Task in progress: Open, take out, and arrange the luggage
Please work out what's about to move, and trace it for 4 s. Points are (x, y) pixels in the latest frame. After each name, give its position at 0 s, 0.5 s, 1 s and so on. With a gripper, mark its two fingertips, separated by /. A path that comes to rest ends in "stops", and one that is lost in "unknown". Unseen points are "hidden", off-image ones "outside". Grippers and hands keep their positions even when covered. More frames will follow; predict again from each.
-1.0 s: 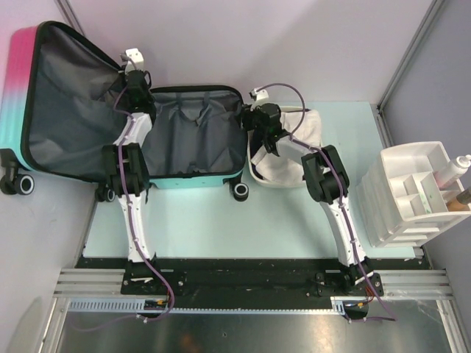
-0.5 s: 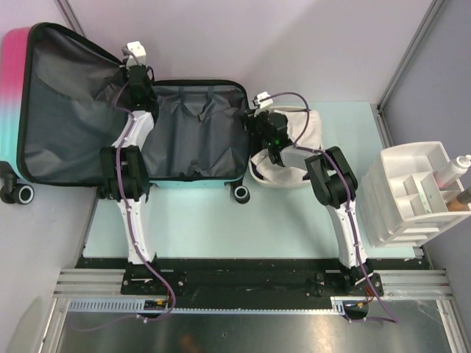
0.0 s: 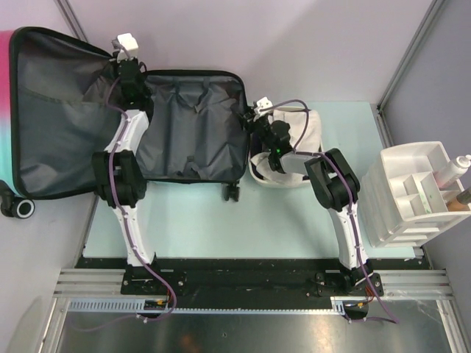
pink and teal suitcase: (119, 117) (117, 126) (115, 135) (113, 143) (114, 144) (115, 143) (116, 142) stops
robot's left gripper: (114, 58)/(114, 58) (108, 59)/(108, 59) (108, 71)/(108, 71) (104, 78)/(104, 78) (105, 83)/(105, 83) (111, 90)/(111, 90) (119, 95)/(122, 96) (112, 84)/(138, 90) (132, 87)/(158, 95)
robot's right gripper: (236, 112)/(244, 107) (237, 112)/(246, 106) (236, 119)/(244, 112) (233, 121)/(241, 115) (230, 123)/(237, 117) (228, 126)/(235, 121) (223, 141)/(236, 128) (223, 133)/(237, 119) (243, 101)/(260, 87)

